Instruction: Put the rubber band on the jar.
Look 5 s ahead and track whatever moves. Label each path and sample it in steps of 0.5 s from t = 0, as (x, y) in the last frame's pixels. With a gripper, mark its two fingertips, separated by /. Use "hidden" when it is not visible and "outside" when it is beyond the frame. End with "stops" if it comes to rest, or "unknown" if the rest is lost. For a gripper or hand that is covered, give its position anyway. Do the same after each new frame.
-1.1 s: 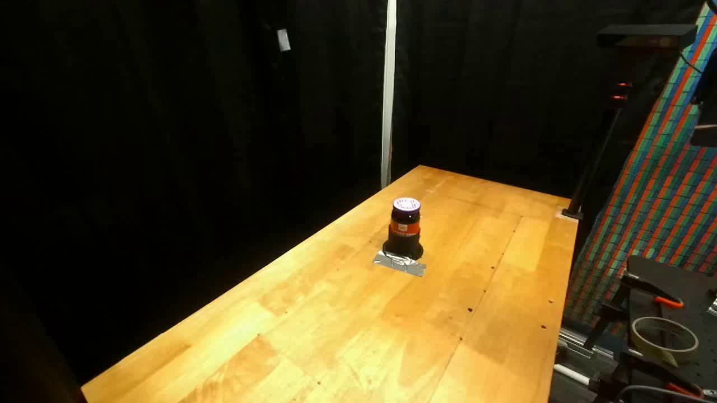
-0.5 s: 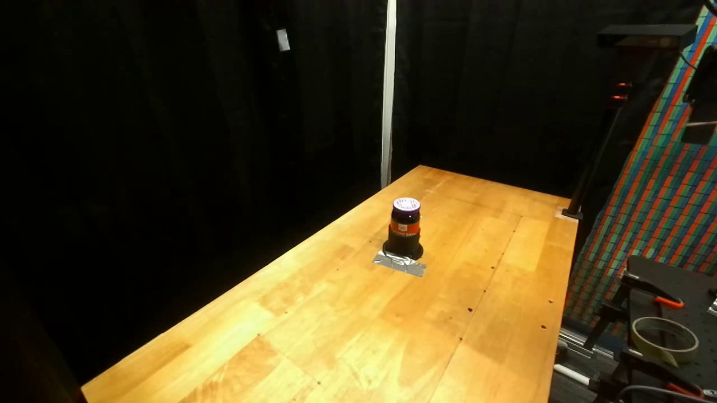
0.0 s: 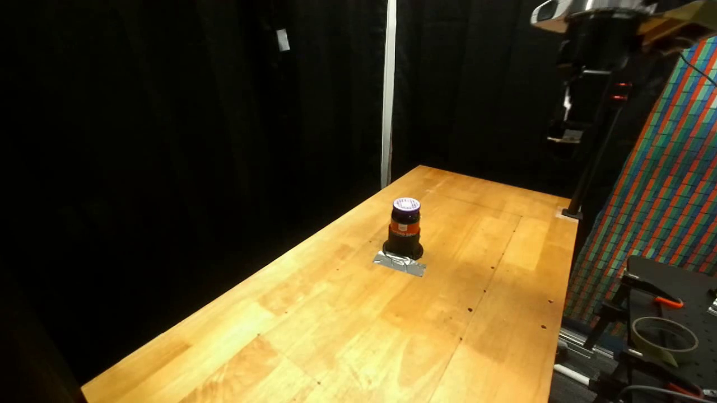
thin rubber band: (562, 140) (465, 162) (409, 186) (389, 200) (394, 208) (399, 213) (405, 217) (413, 220) (411, 221) stops
gripper: (552, 150)/(562, 157) (466, 165)/(461, 176) (416, 180)/(408, 195) (394, 193)/(386, 208) (401, 201)/(393, 215) (409, 210)/(401, 225) (411, 210)/(401, 226) (431, 215)/(420, 232) (434, 221)/(424, 237) (439, 228)/(437, 234) (450, 192)/(450, 196)

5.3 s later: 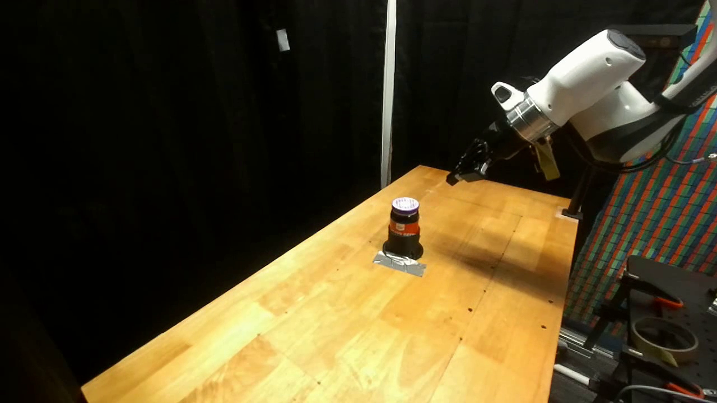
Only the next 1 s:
gripper: (449, 180)/(448, 183) (463, 194)/(463, 198) (479, 192)/(478, 214)

